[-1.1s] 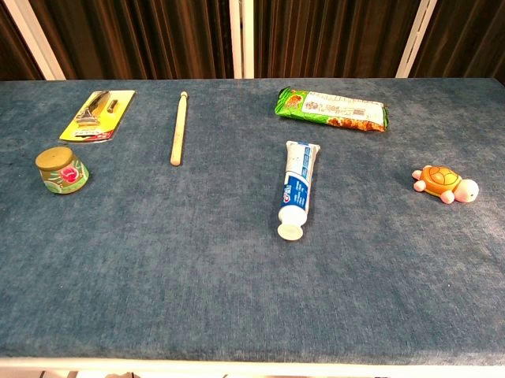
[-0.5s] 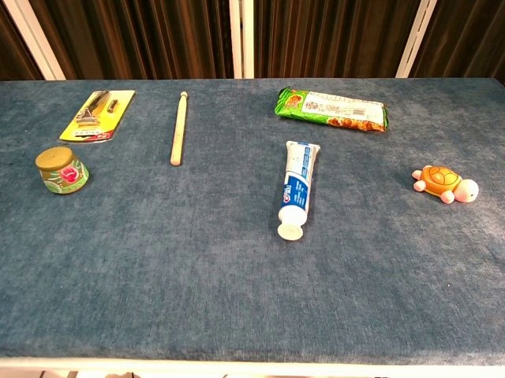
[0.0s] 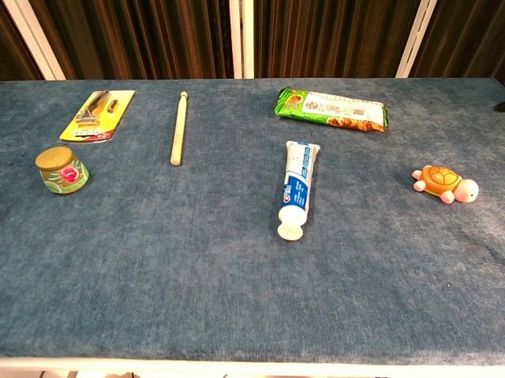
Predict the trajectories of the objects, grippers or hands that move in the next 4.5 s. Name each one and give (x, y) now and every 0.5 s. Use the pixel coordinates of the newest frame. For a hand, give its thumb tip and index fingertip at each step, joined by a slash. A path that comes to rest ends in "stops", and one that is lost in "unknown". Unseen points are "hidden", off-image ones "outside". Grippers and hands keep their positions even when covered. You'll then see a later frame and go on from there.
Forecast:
orange toy turtle: (444, 183) (440, 182) (438, 181) (438, 183) (432, 178) (442, 176) (444, 180) (444, 180) (444, 173) (440, 172)
five-fingered robot hand: (503, 183)/(494, 108) (465, 198)/(422, 135) (454, 196)/(424, 159) (447, 195)/(426, 168) (441, 188)/(421, 164) (455, 190)/(428, 148) (459, 197)/(425, 135) (442, 187)/(431, 170) (442, 181)/(432, 163) outside

